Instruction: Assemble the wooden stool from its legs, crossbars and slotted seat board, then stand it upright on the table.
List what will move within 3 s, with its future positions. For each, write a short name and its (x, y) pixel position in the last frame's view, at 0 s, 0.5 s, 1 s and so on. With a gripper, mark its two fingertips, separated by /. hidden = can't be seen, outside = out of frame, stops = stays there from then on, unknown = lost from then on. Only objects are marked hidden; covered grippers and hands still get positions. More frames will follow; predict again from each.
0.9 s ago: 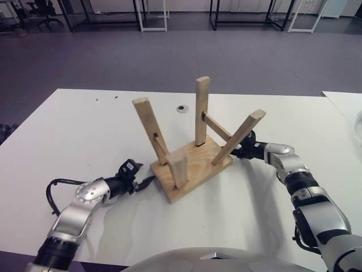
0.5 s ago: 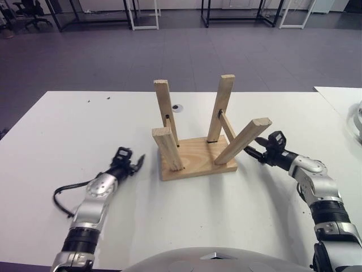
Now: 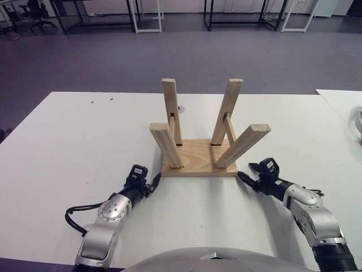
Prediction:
wooden stool: (200, 139) (200, 138) (198, 143) (197, 145) (199, 124) (204, 134) (214, 144)
left gripper: (161, 173)/(145, 169) (154, 159)/(138, 148) (160, 168)/(150, 155) (163, 171)/(159, 158) (152, 132)/(151, 129) (156, 114)/(153, 121) (141, 102)/(141, 111)
right gripper: (238, 172)/(248, 164) (249, 155)/(262, 144) (238, 165)/(247, 152) (231, 169)/(236, 156) (246, 132)/(249, 128) (248, 120)/(251, 126) (273, 111)/(268, 121)

